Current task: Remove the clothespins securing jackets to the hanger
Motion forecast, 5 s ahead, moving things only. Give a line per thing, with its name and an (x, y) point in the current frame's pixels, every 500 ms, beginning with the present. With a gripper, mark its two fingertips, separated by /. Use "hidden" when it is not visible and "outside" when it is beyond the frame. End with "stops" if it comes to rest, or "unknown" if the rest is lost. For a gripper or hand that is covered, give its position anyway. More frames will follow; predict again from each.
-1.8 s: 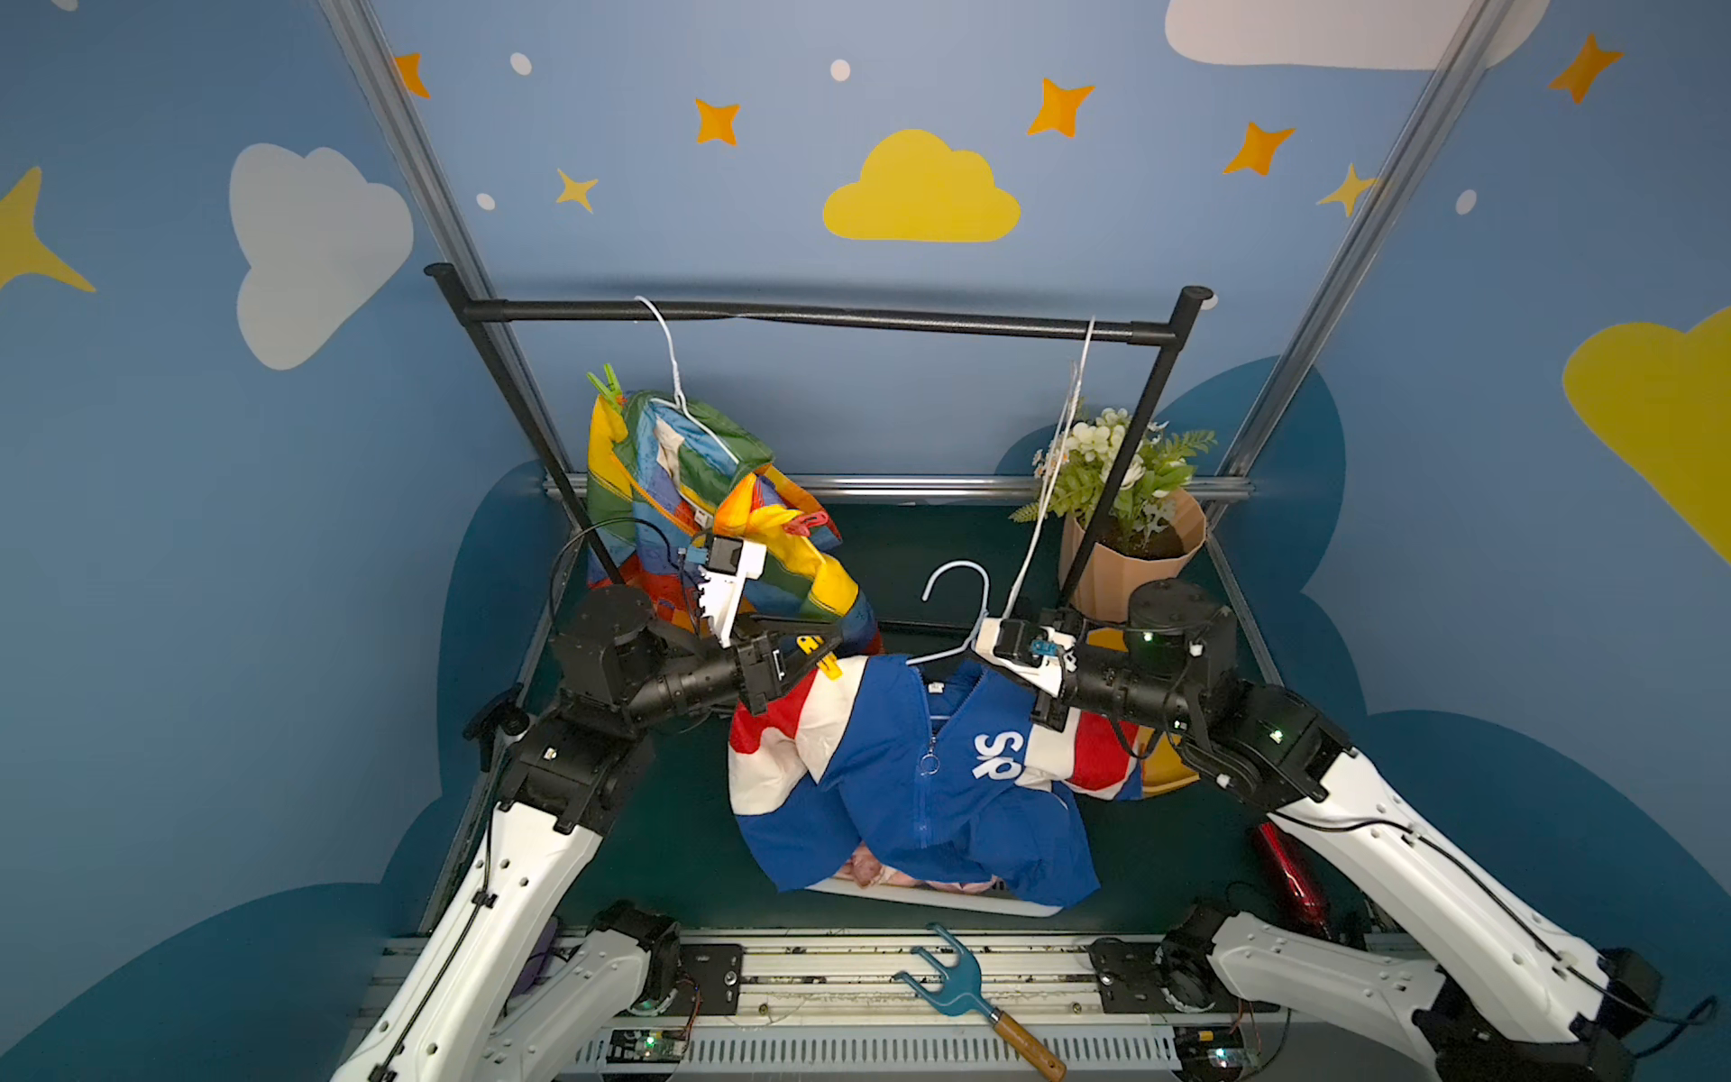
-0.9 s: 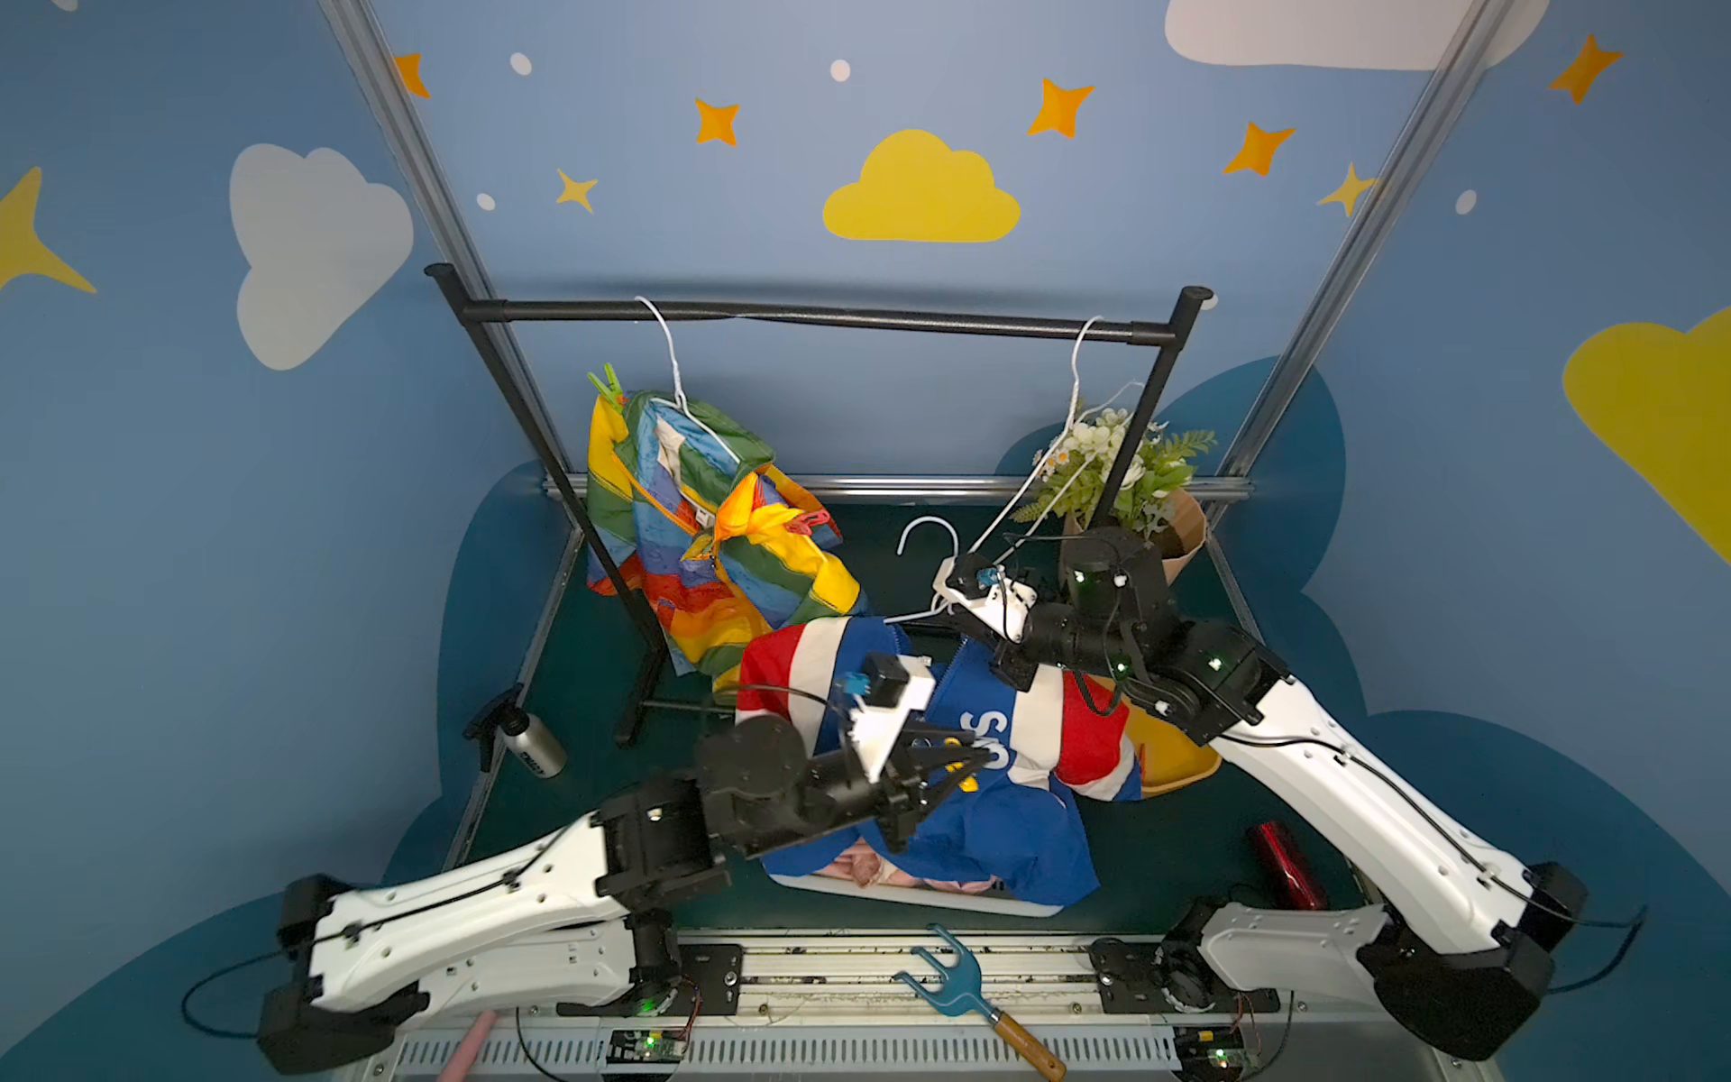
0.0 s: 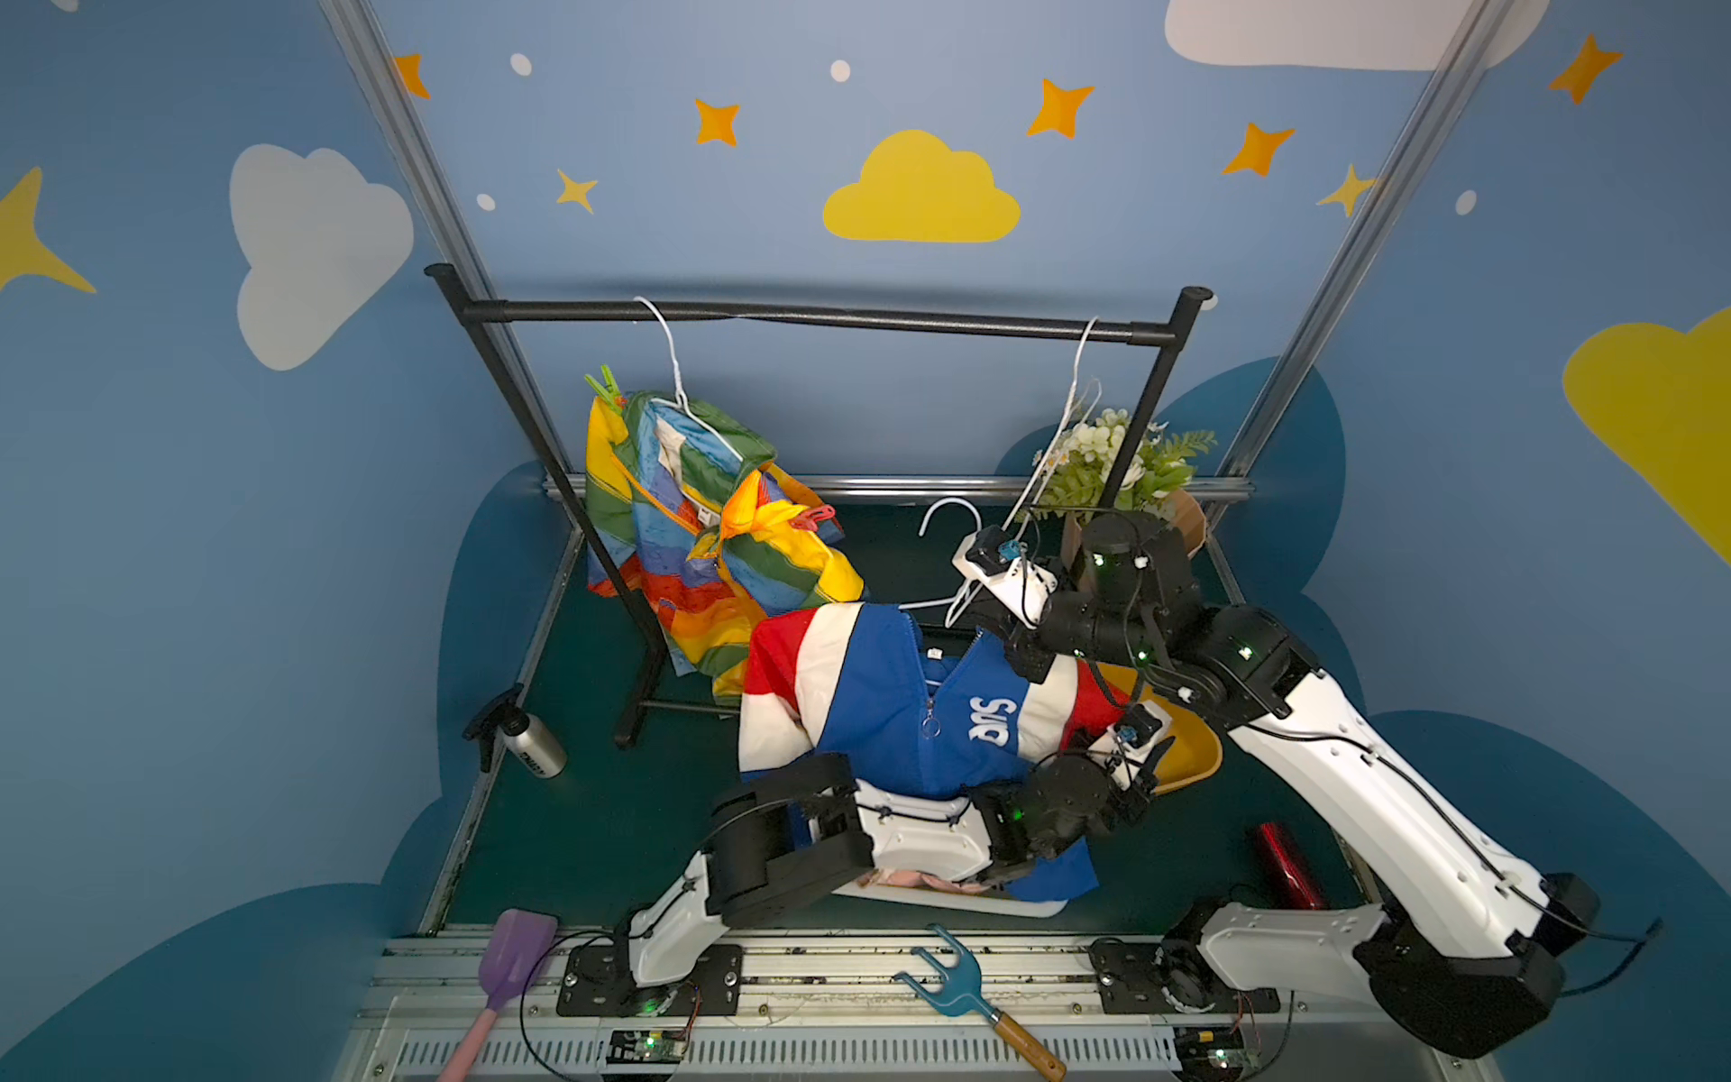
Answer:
blue, red and white jacket: (933, 736) (933, 730) (935, 730) (944, 742) (959, 764) (963, 772) (958, 768) (952, 763) stops
pale blue wire hanger: (944, 595) (947, 590) (947, 590) (947, 600) (945, 617) (935, 622) (920, 617) (919, 611) (926, 625) (938, 655) (948, 666)
robot's left gripper: (1159, 727)/(1169, 736) (1167, 705)/(1184, 719) (1147, 705)/(1207, 760) (1126, 776)/(1193, 868) (897, 640)/(981, 709) (841, 615)/(912, 647) (846, 631)/(916, 654) (843, 623)/(886, 631) (852, 622)/(853, 623) (799, 617)/(799, 617) (794, 615)/(794, 615)
robot's right gripper: (962, 609)/(963, 608) (965, 608)/(966, 606) (966, 608)/(967, 607) (961, 618)/(962, 617) (960, 633)/(960, 631) (964, 642)/(965, 640) (939, 625)/(940, 623) (941, 621)/(942, 619) (948, 633)/(949, 631) (984, 667)/(985, 665) (1006, 678)/(1006, 676)

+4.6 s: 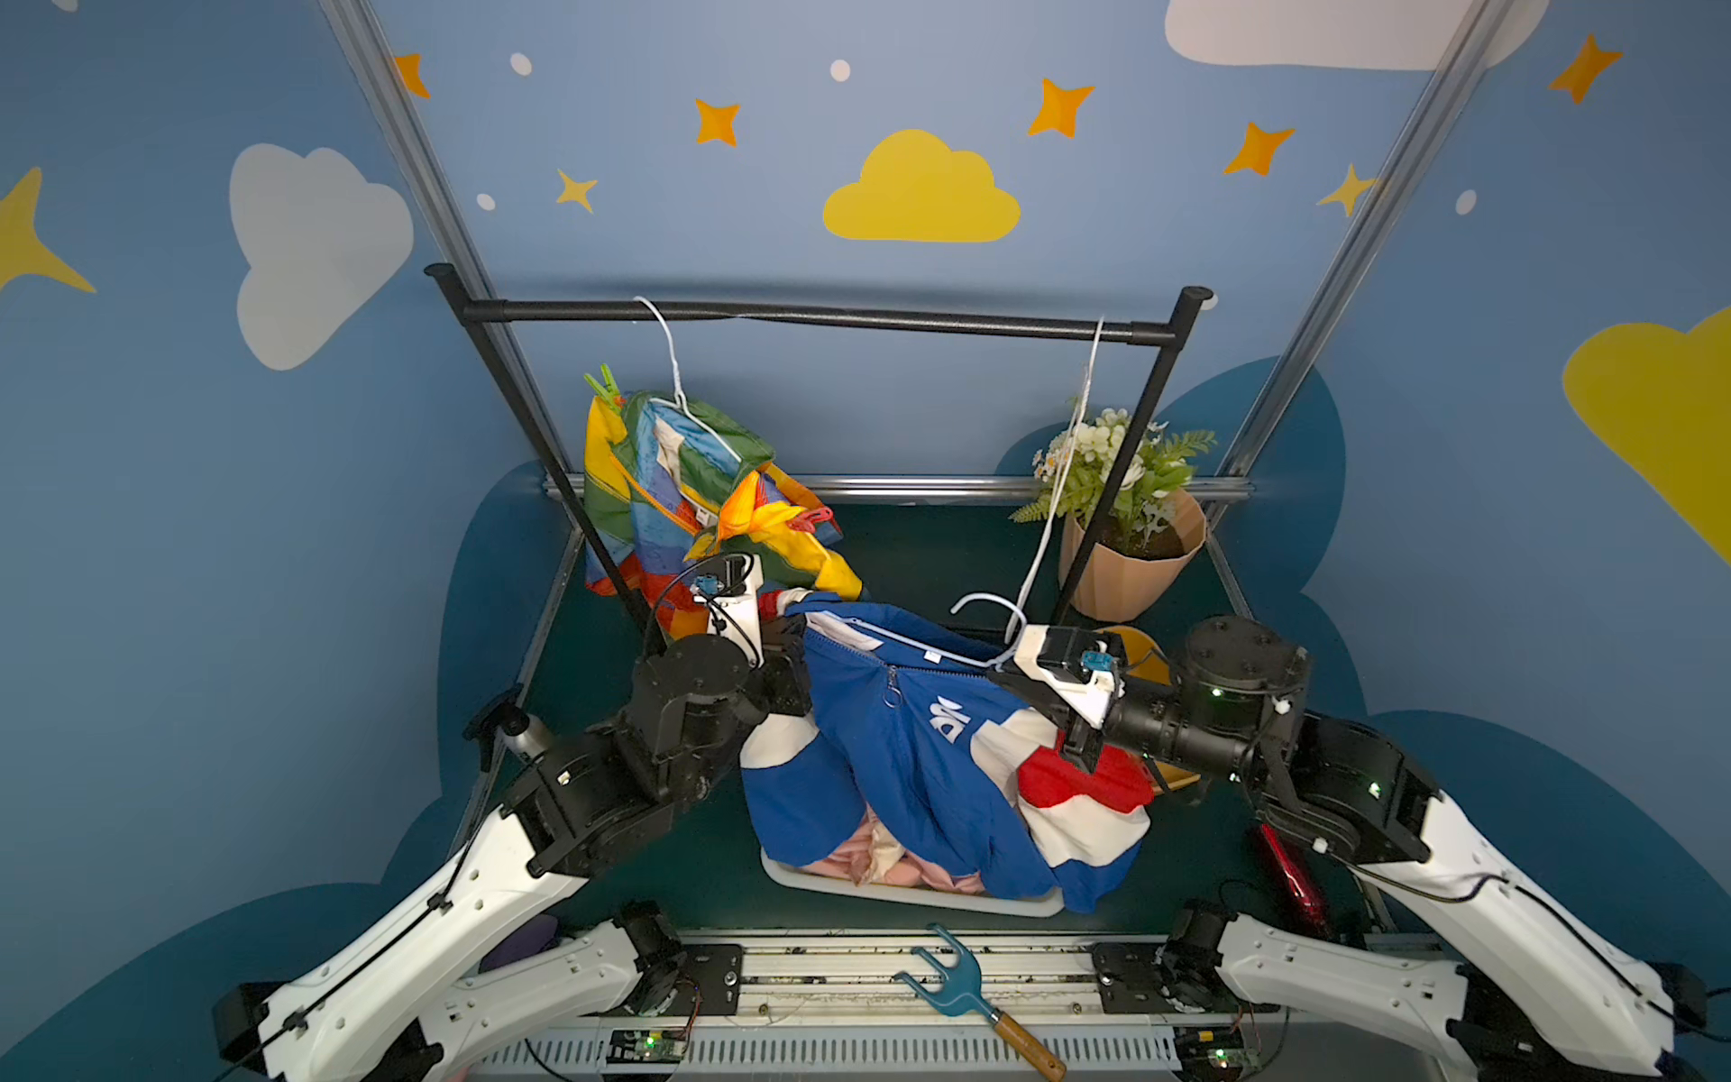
pale blue wire hanger: (941, 660) (950, 667) (958, 674) (968, 676) (971, 676) (960, 661) (961, 656) (950, 612) (913, 562) (876, 533) (899, 568)
robot's left gripper: (796, 616)/(797, 617) (794, 614)/(795, 614) (795, 600)/(796, 600) (807, 600)/(808, 600) (807, 603)/(808, 603) (809, 597)/(809, 597) (787, 600)/(788, 600) (816, 605)/(817, 605) (871, 647)/(871, 647) (863, 654)/(863, 654) (894, 663)/(911, 670)
robot's right gripper: (993, 670)/(994, 668) (1006, 681)/(1007, 679) (1004, 696)/(1005, 694) (1028, 698)/(1029, 696) (1030, 704)/(1031, 702) (1012, 673)/(1013, 671) (1042, 670)/(1043, 668) (1018, 640)/(1019, 638) (926, 556)/(927, 554) (917, 552)/(918, 550) (953, 586)/(955, 584)

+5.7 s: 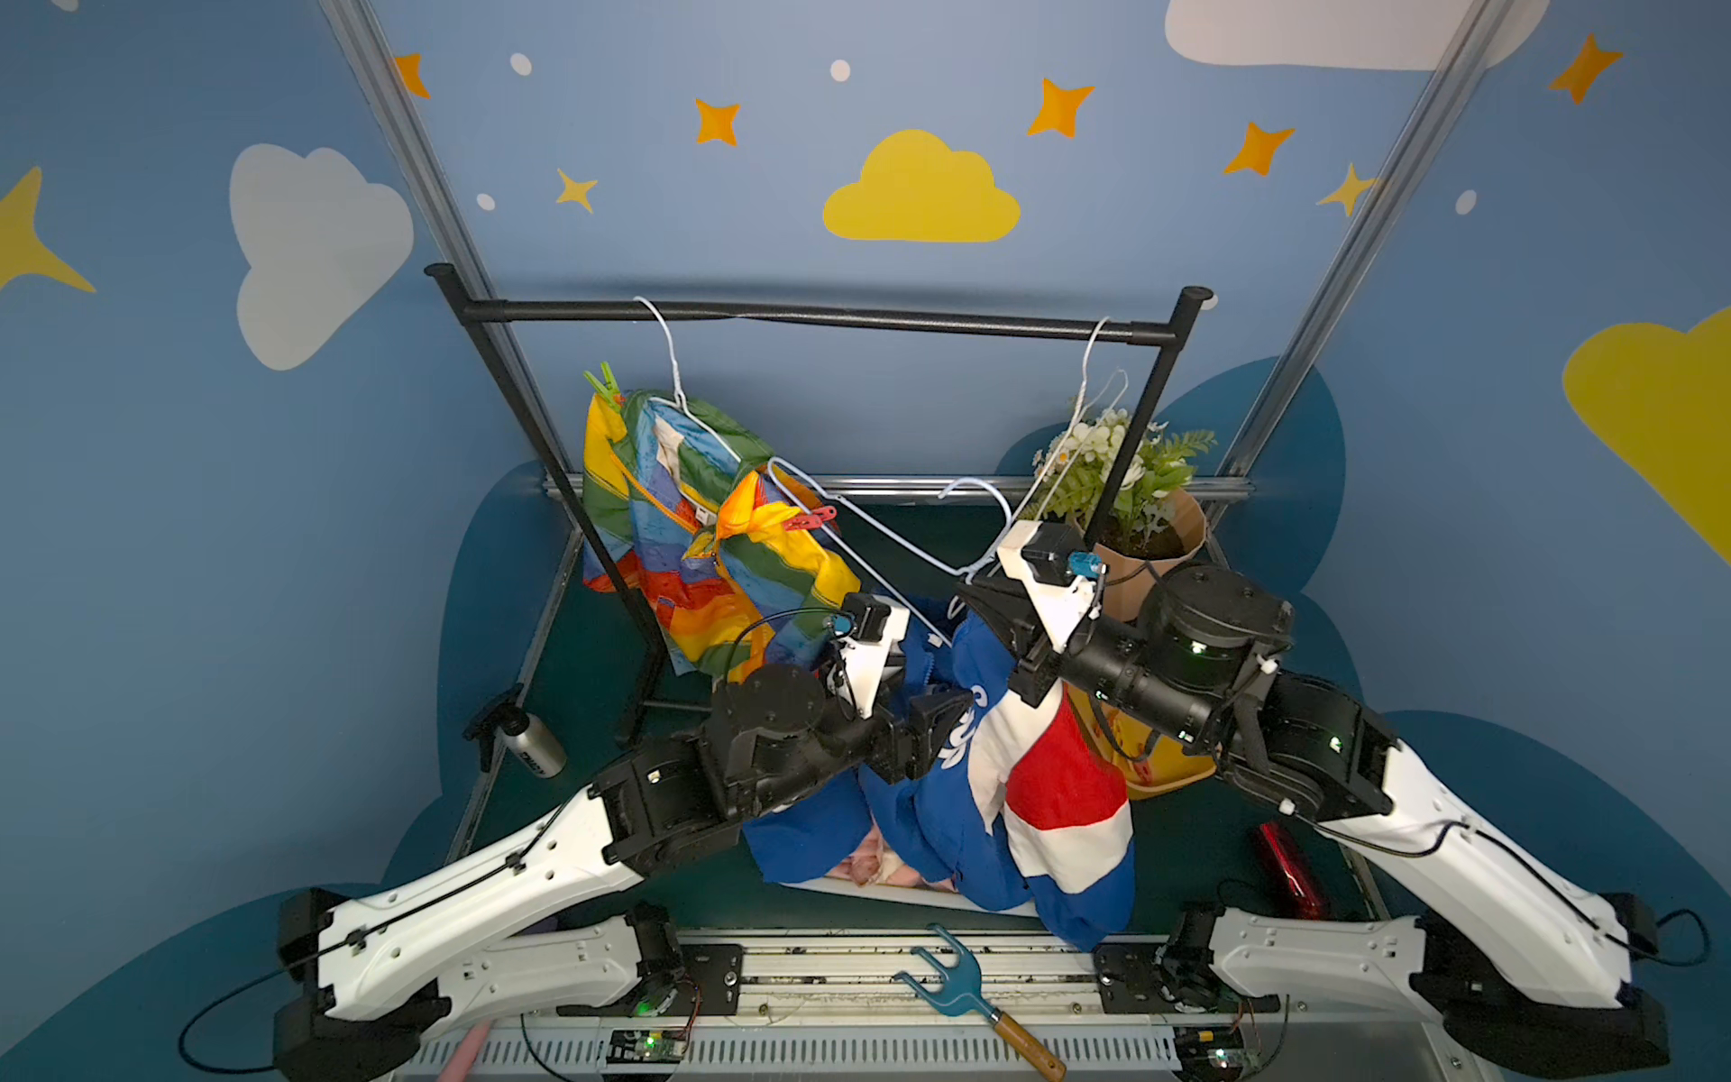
pale blue wire hanger: (920, 565) (930, 581) (938, 587) (931, 582) (930, 591) (941, 575) (943, 546) (954, 561) (966, 576) (988, 597) (1012, 600)
robot's left gripper: (921, 664)/(969, 698) (973, 670)/(1000, 693) (998, 696)/(1000, 698) (1004, 701)/(1006, 703) (1017, 710)/(1018, 712) (1005, 753)/(1006, 755) (946, 739)/(948, 741) (924, 737)/(926, 738) (924, 739)/(926, 741) (926, 744)/(928, 746) (937, 748)/(938, 750)
robot's right gripper: (957, 588)/(959, 587) (962, 611)/(963, 610) (970, 607)/(972, 606) (967, 598)/(968, 597) (962, 609)/(964, 606) (977, 608)/(978, 608) (970, 543)/(971, 543) (973, 555)/(974, 555) (978, 621)/(979, 621) (988, 669)/(989, 668) (991, 668)/(992, 667)

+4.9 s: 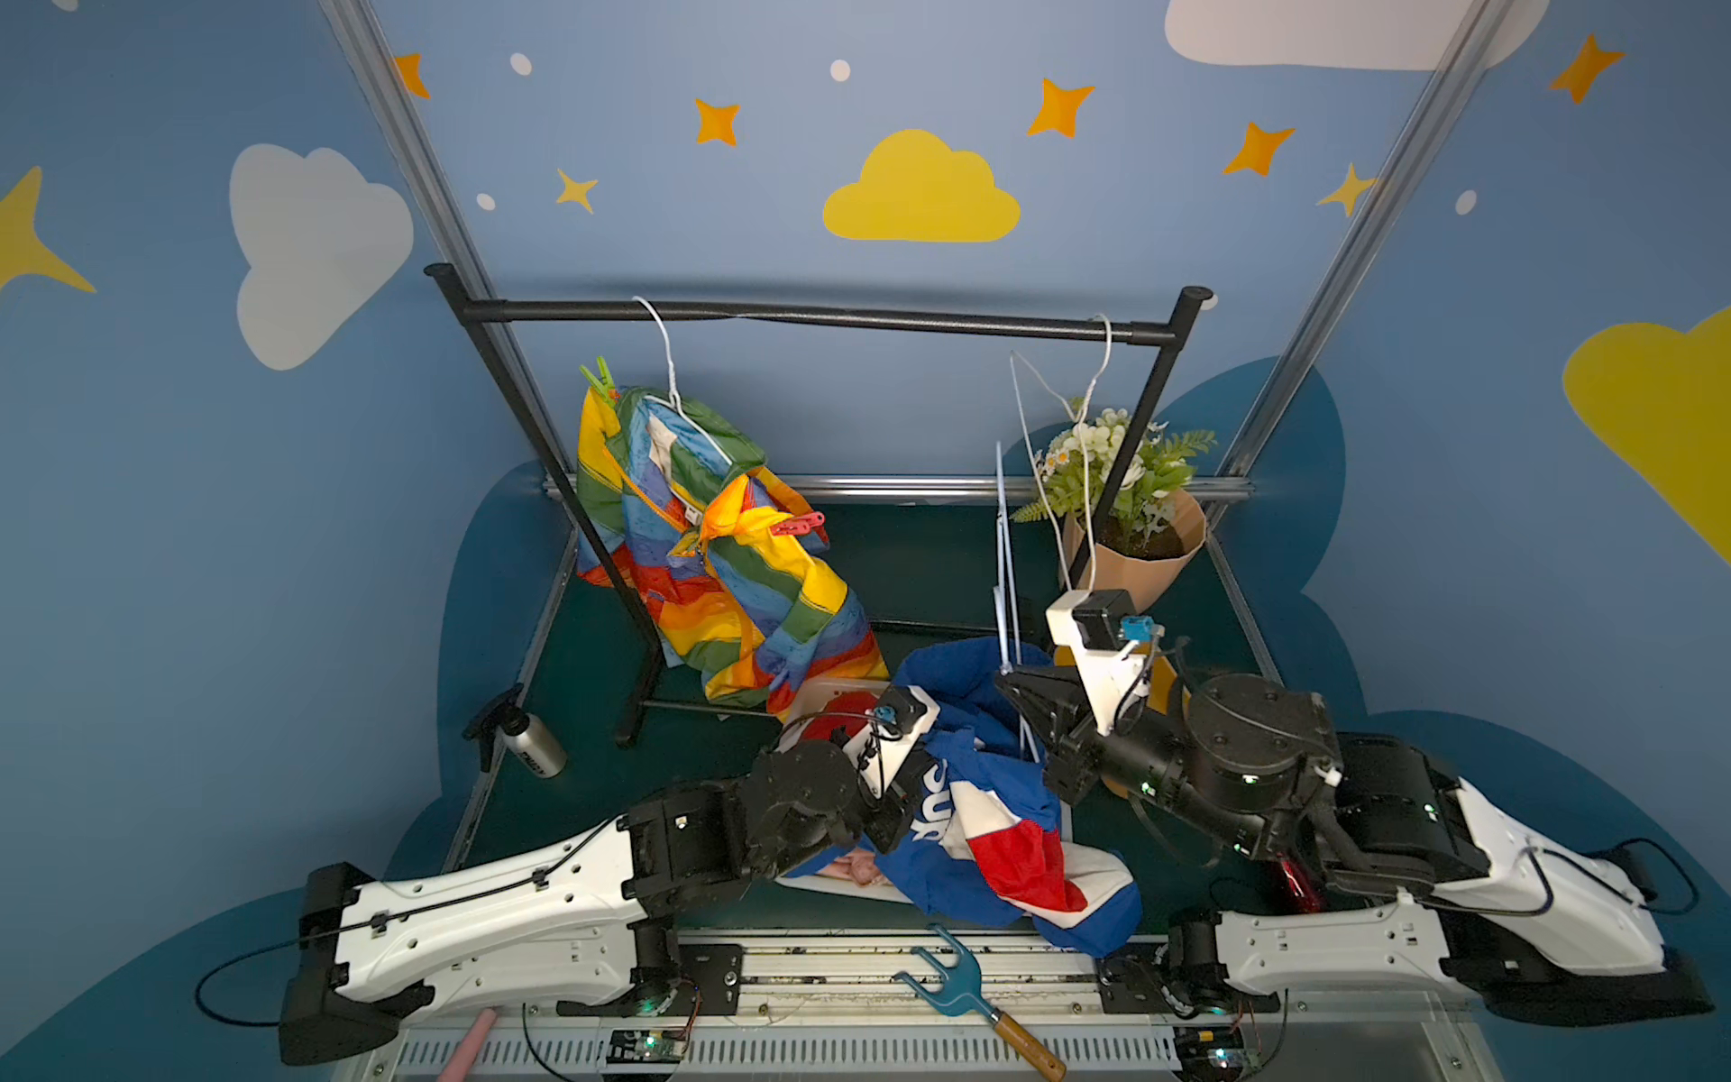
blue, red and white jacket: (966, 798) (967, 796) (968, 795) (969, 795) (970, 794) (971, 793) (959, 786) (952, 781) (950, 777) (943, 773) (937, 768)
pale blue wire hanger: (1012, 609) (1015, 546) (1015, 502) (1016, 491) stops
robot's left gripper: (936, 749)/(937, 750) (941, 743)/(943, 744) (936, 739)/(937, 740) (929, 734)/(930, 735) (929, 733)/(930, 734) (924, 729)/(925, 731) (912, 709)/(913, 710) (897, 675)/(899, 677) (902, 670)/(904, 671) (926, 686)/(928, 687) (934, 712)/(936, 713)
robot's right gripper: (998, 675)/(999, 674) (1009, 530)/(1009, 529) (1005, 459)/(1006, 459) (1028, 421)/(1029, 421) (1030, 434)/(1034, 434) (1015, 470)/(1056, 462) (1105, 589)/(1165, 543) (1074, 759)/(1110, 709) (1014, 837)/(1044, 801) (947, 744)/(948, 743) (926, 764)/(926, 764)

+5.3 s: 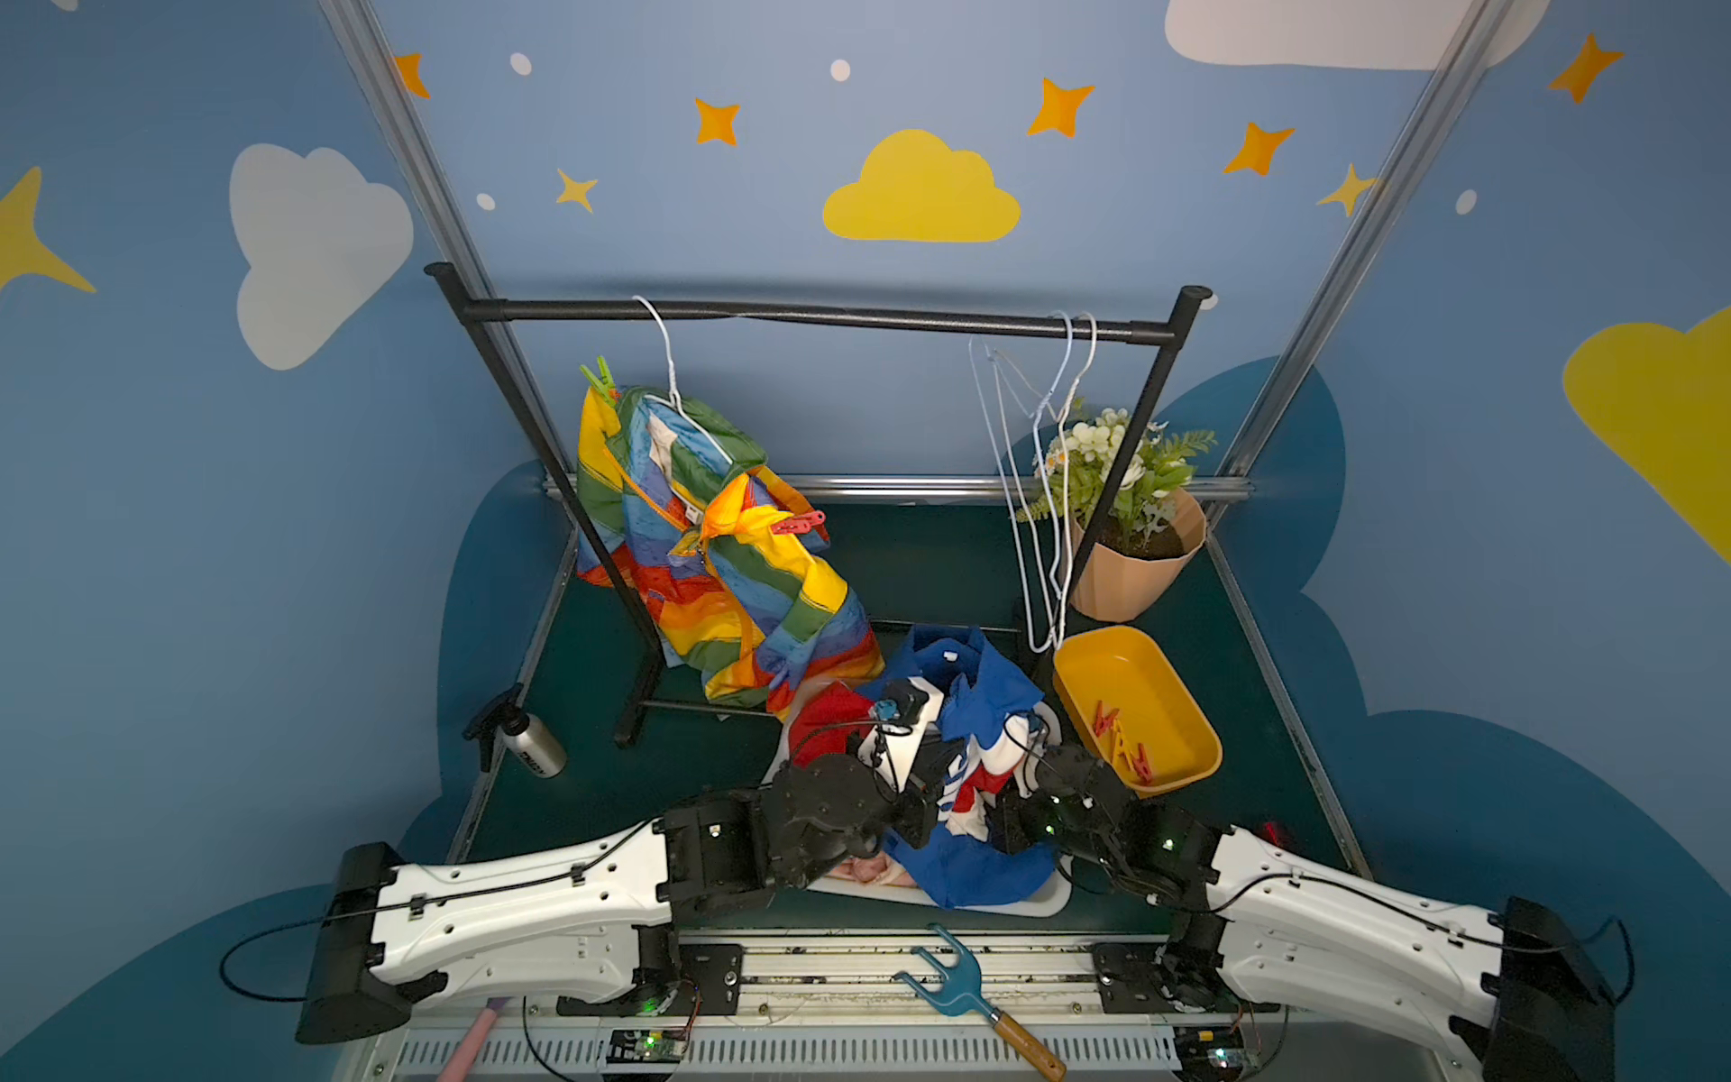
pale blue wire hanger: (1022, 487) (1036, 487) (1049, 487) (1033, 480) (1049, 477) (1057, 477) (1060, 478) (1063, 479) (1049, 479) (1031, 477) (1016, 476)
white wire hanger: (1049, 490) (1063, 488) (1076, 487) (1060, 480) (1079, 477) (1085, 477) (1085, 478) (1085, 479) (1078, 479) (1060, 477) (1041, 476)
robot's left gripper: (958, 742)/(959, 743) (928, 760)/(929, 761) (918, 796)/(919, 796) (948, 780)/(949, 780) (941, 789)/(962, 791) (890, 812)/(945, 821) (803, 771)/(864, 772) (843, 787)/(884, 788) (865, 800)/(901, 798) stops
robot's right gripper: (974, 789)/(974, 789) (959, 787)/(959, 787) (958, 798)/(975, 792) (962, 746)/(991, 735) (948, 749)/(973, 740) (931, 761)/(936, 760) (931, 763)/(934, 762) (935, 763)/(939, 762) (934, 766)/(938, 765) (918, 776)/(960, 760) (1012, 794)/(1057, 780)

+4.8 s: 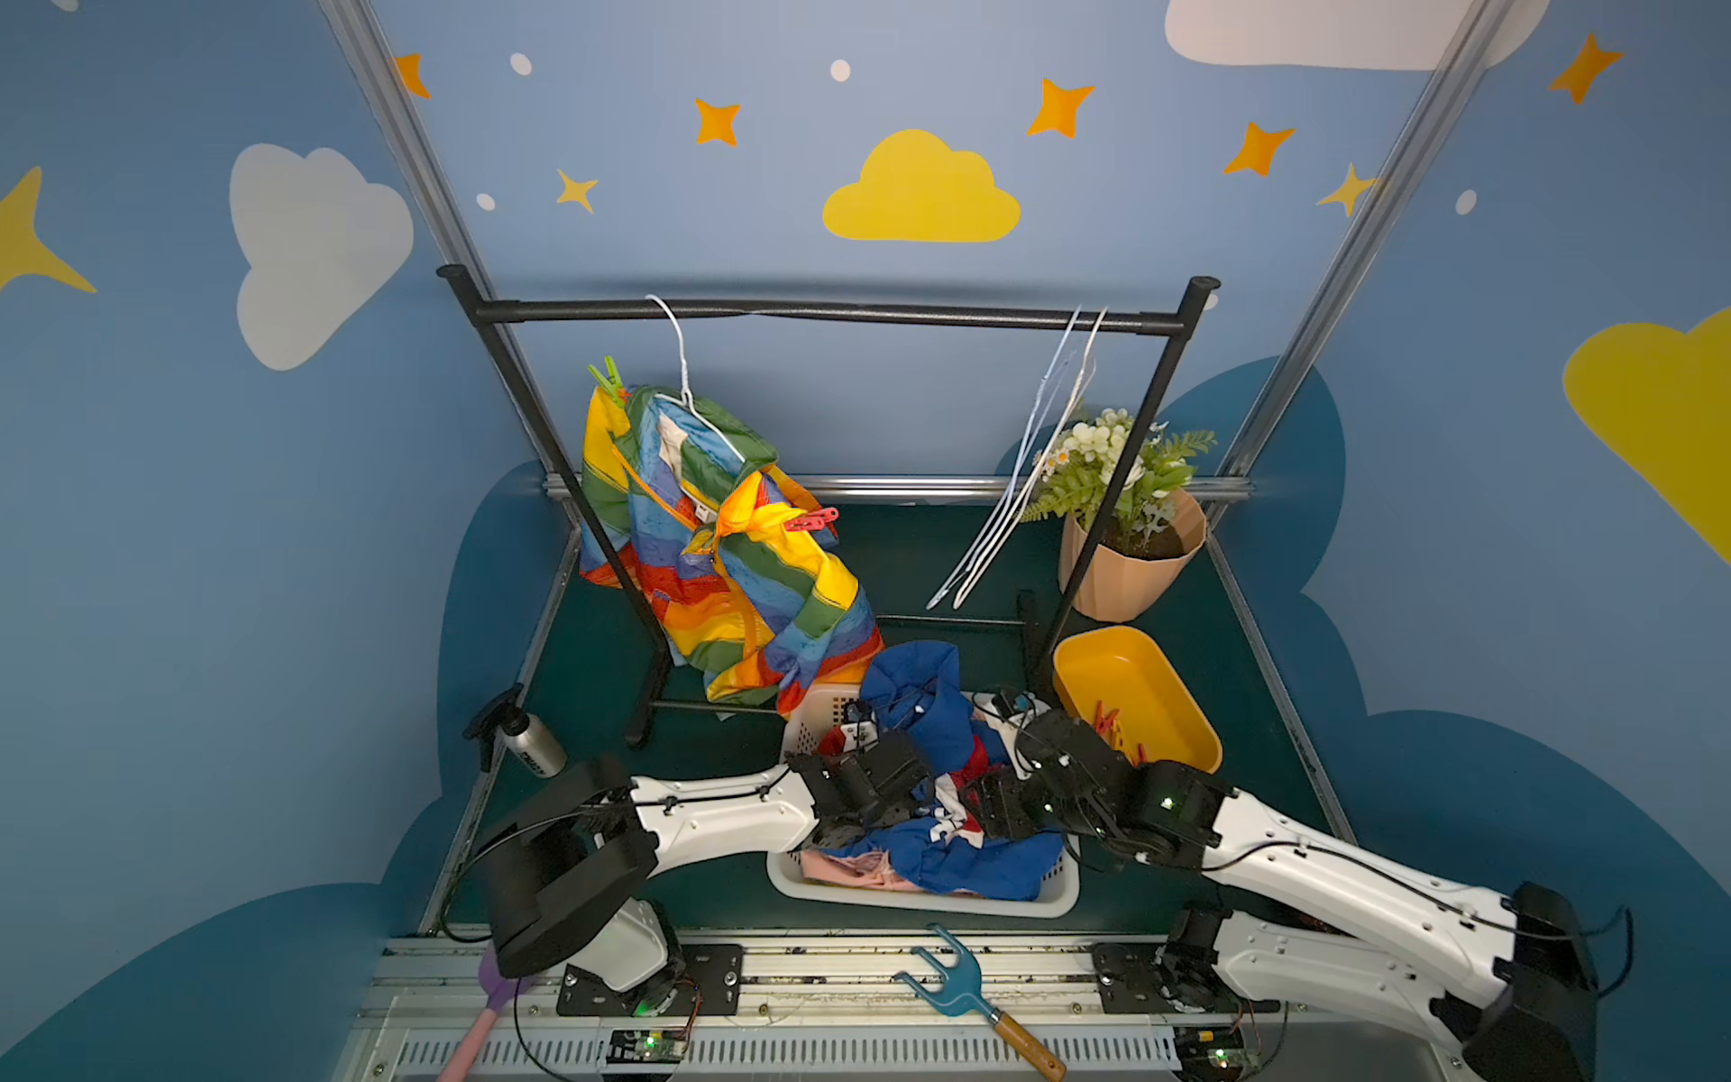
white wire hanger: (1036, 473) (1049, 479) (1049, 481) (1048, 477) (1044, 476) (1040, 469) (1055, 475) (1059, 471) (1060, 474) (1069, 478) (1074, 484)
robot's left gripper: (862, 796)/(902, 792) (862, 795)/(902, 791) (861, 794)/(901, 791) (858, 794)/(899, 790) (850, 795)/(892, 791) (835, 794)/(887, 791) (811, 785)/(874, 783) (789, 763)/(860, 763) (718, 707)/(798, 700) (679, 659)/(757, 639) (676, 628)/(749, 604)
robot's right gripper: (963, 793)/(1008, 775) (1057, 782)/(1110, 773) (1057, 783)/(1075, 783) (1002, 789)/(1014, 788) (975, 774)/(993, 775) (971, 752)/(1015, 750) (985, 723)/(1031, 711) (924, 709)/(964, 693) (902, 750)/(904, 749) (918, 773)/(919, 773) (905, 777)/(924, 769)

